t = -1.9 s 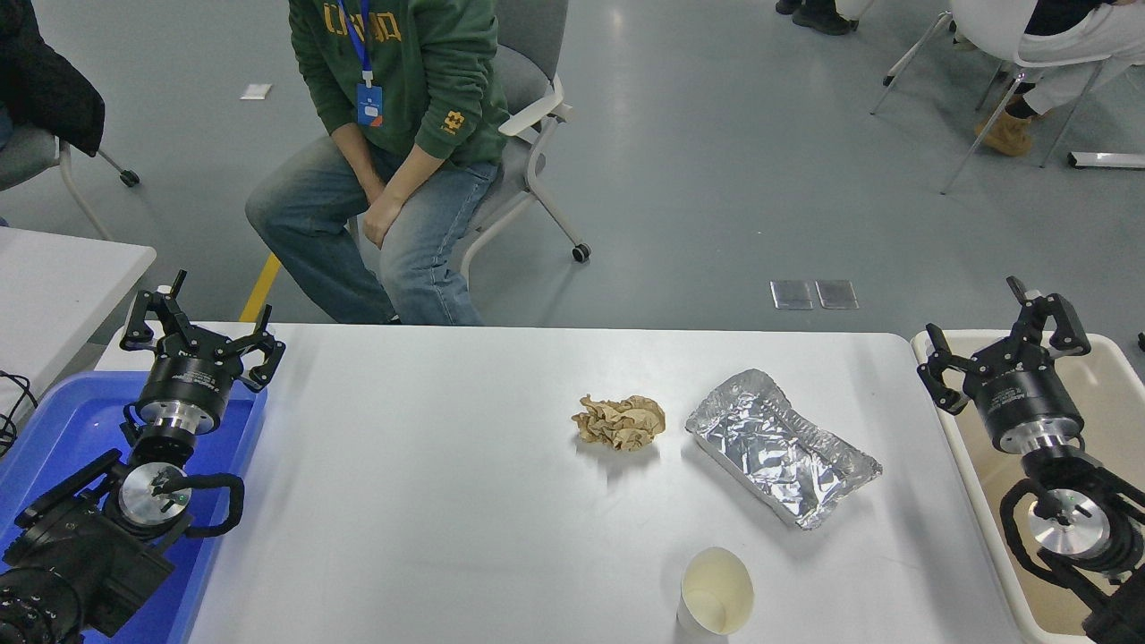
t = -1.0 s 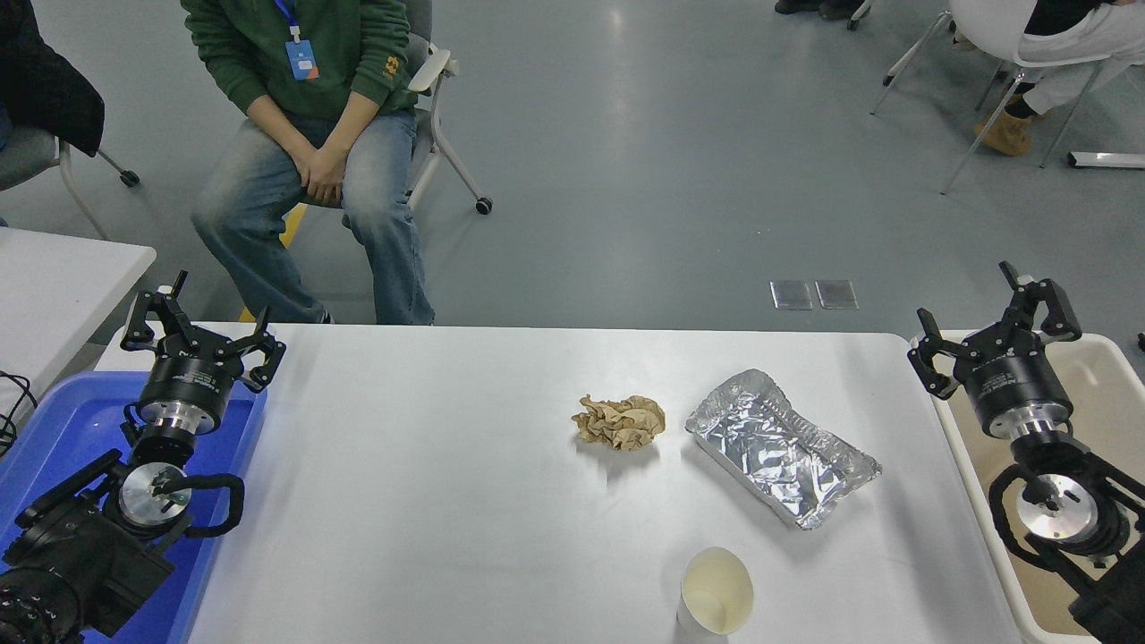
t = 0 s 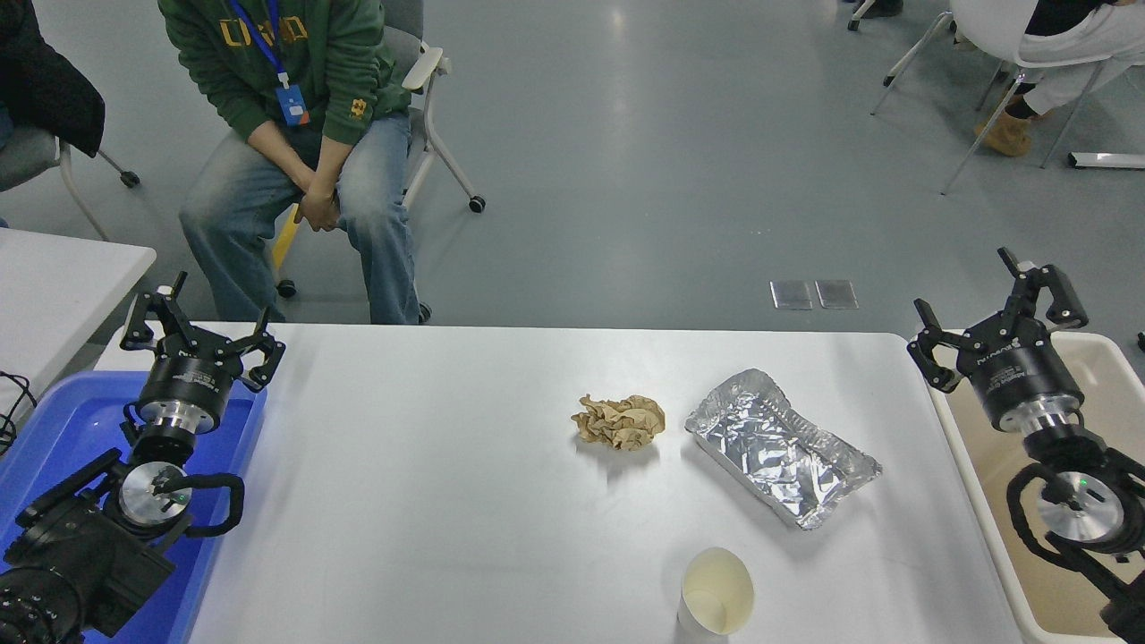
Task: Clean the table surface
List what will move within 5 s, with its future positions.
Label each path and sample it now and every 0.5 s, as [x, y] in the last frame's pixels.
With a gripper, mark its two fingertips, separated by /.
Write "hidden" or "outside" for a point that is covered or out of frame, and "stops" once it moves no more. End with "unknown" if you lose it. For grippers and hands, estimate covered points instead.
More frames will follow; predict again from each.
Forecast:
white paper cup: [714, 601] [714, 601] [714, 601] [714, 601] [714, 601] [714, 601] [714, 601] [714, 601] [714, 601] [716, 600] [717, 574]
robot's right gripper: [1012, 245]/[931, 290] [938, 257]/[877, 319] [851, 311]/[836, 374] [794, 418]/[831, 444] [758, 430]/[811, 462] [695, 516]/[758, 524] [728, 553]/[798, 554] [711, 581]/[778, 578] [719, 586]/[766, 583] [731, 591]/[731, 591] [728, 569]/[728, 569]

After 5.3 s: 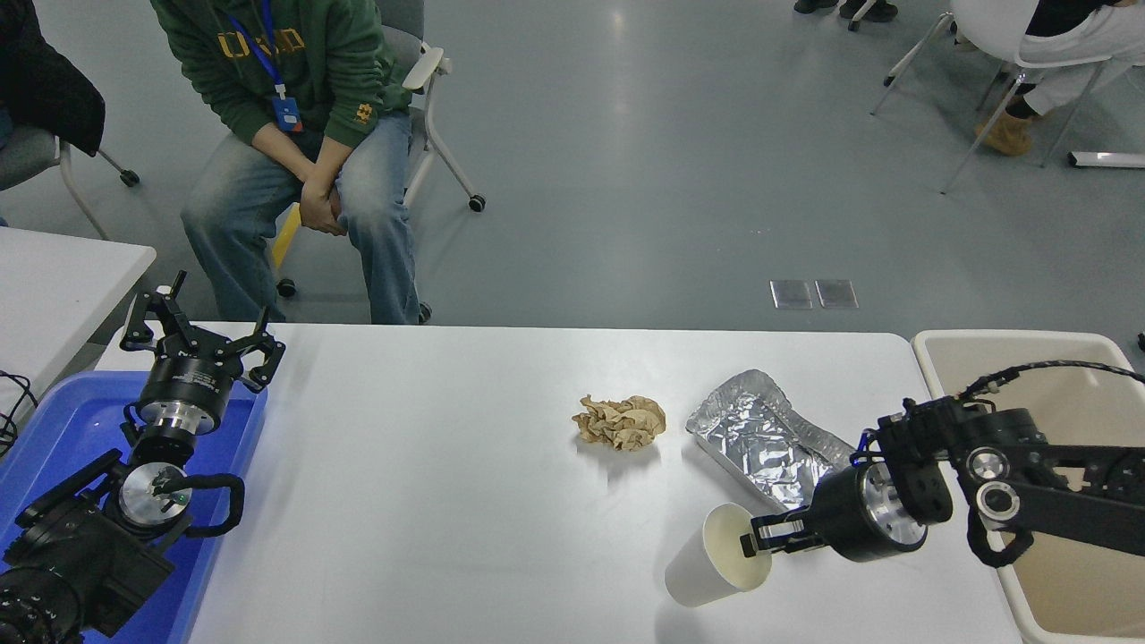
white paper cup: [717, 556] [760, 466] [849, 383] [984, 304] [1063, 276] [1091, 301] [1108, 375] [1113, 445] [1105, 459] hidden hidden
robot's right gripper: [732, 550]/[732, 550] [777, 463]/[777, 463] [883, 370]/[883, 370] [1007, 304]/[1007, 304] [1112, 277]/[1112, 277] [1136, 313]/[1136, 313] outside outside [1141, 473]/[1141, 473] [1118, 457]/outside [1128, 462]/outside

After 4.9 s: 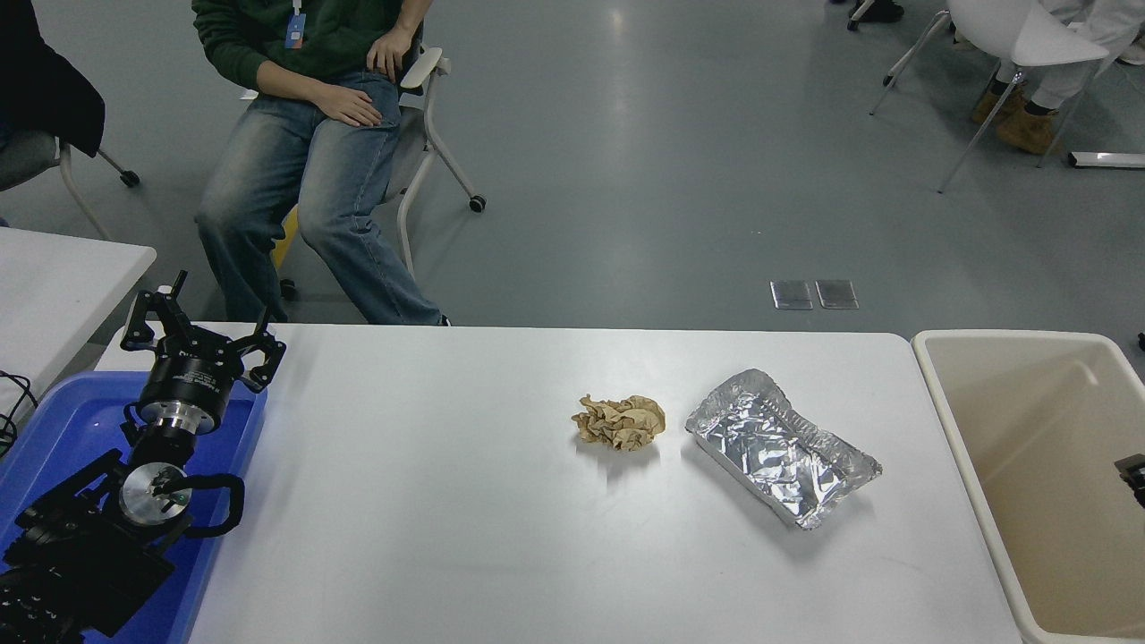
robot's right gripper: [1128, 462]/outside [1132, 452]/outside outside outside/[1139, 435] [1105, 302]/[1038, 354] [990, 268]/[919, 313] [911, 278]/[851, 321] [883, 285]/[828, 330] [871, 278]/[826, 331] [822, 235]/[809, 296] [743, 278]/[776, 319]

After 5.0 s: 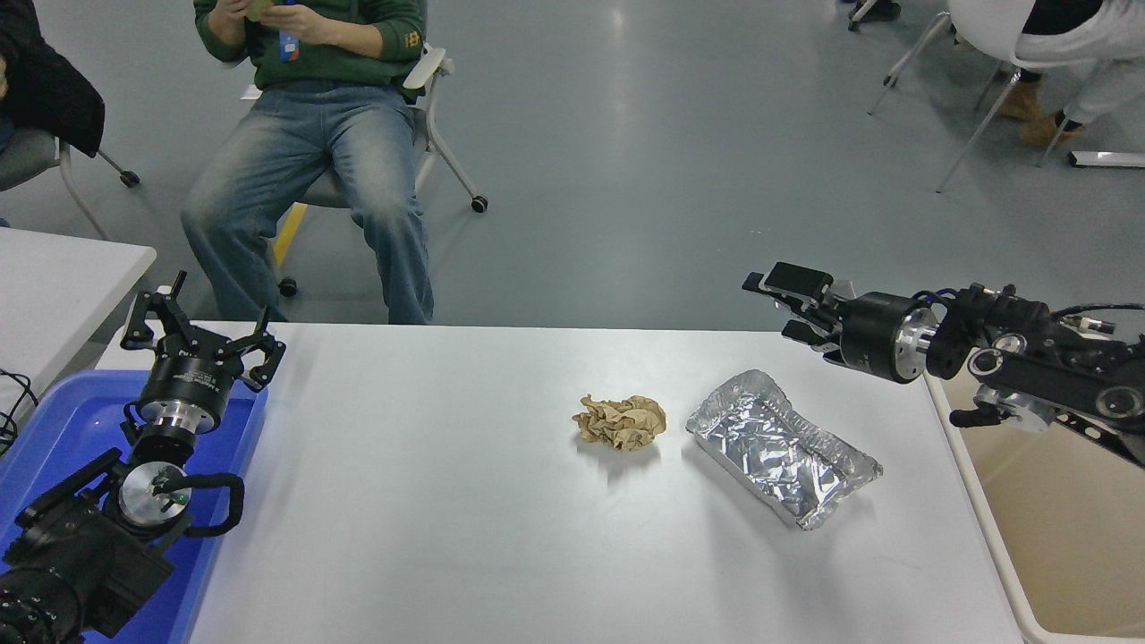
aluminum foil tray: [780, 449] [780, 449] [780, 449] [780, 449] [780, 449] [779, 449] [776, 439] [775, 427] [775, 424] [775, 396] [803, 336]
robot's right gripper: [742, 280]/[776, 320] [737, 345]/[793, 353] [757, 377]/[815, 361] [770, 414]/[826, 392] [778, 449]/[831, 424] [769, 449]/[806, 429] [791, 439]/[809, 430] [807, 437]/[807, 437] [802, 437]/[802, 437] [808, 399]/[808, 399] [832, 345]/[832, 345]

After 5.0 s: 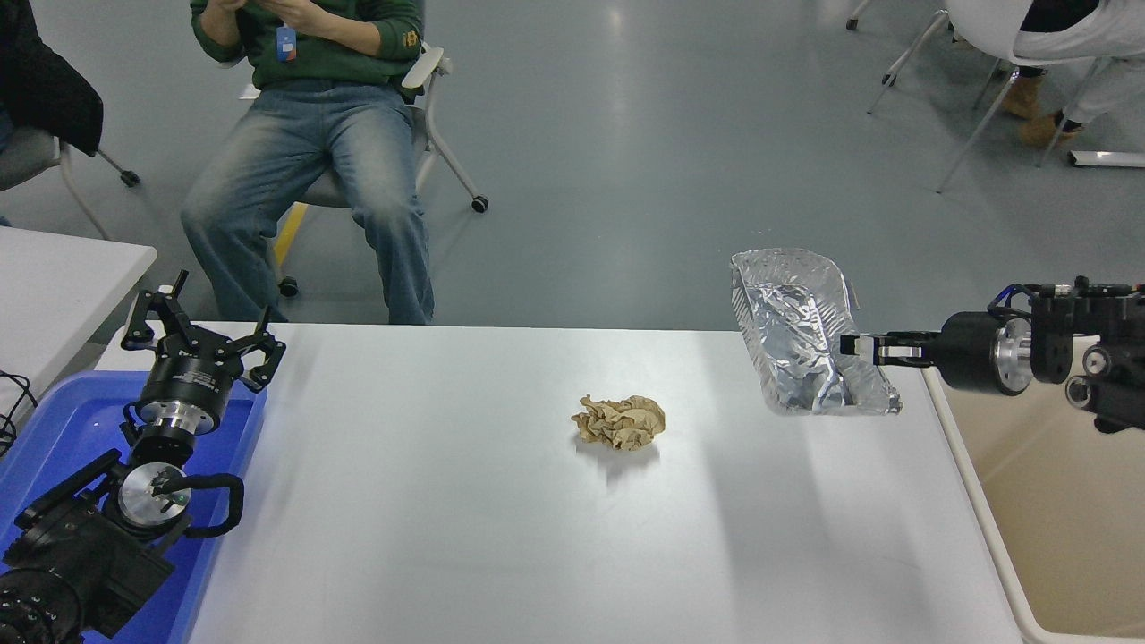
aluminum foil tray: [803, 334] [866, 298] [960, 295] [1050, 326] [1094, 388] [1095, 439] [1080, 452] [1074, 459] [1082, 465] [1079, 465] hidden
robot's right gripper: [833, 344]/[833, 344] [910, 304]/[910, 304] [1004, 308]/[1004, 308] [1093, 343]/[1093, 343] outside outside [1133, 464]/[1133, 464] [1122, 474]/[1122, 474] [1130, 479]/[1130, 479] [1102, 480]/outside [1090, 468]/outside

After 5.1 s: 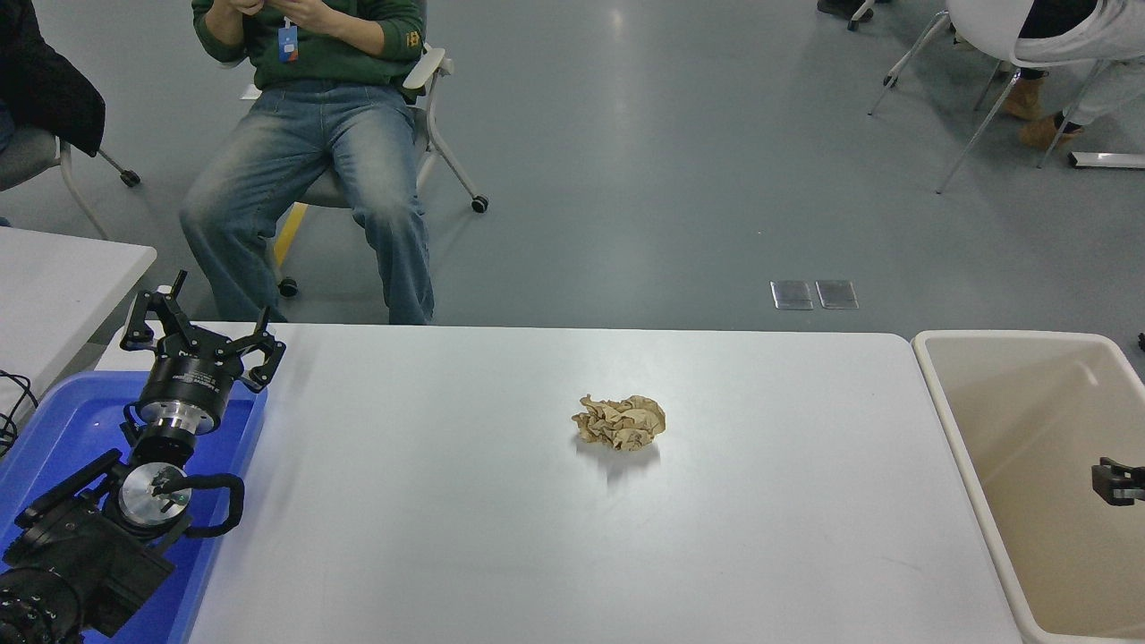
robot's right gripper: [1091, 467]/outside [1100, 420]/outside outside outside [1113, 214]/[1070, 281] [961, 236]/[899, 292] [942, 266]/[874, 312] [930, 293]/[861, 333] [911, 297]/[849, 343] [829, 256]/[797, 322] [737, 278]/[749, 339]

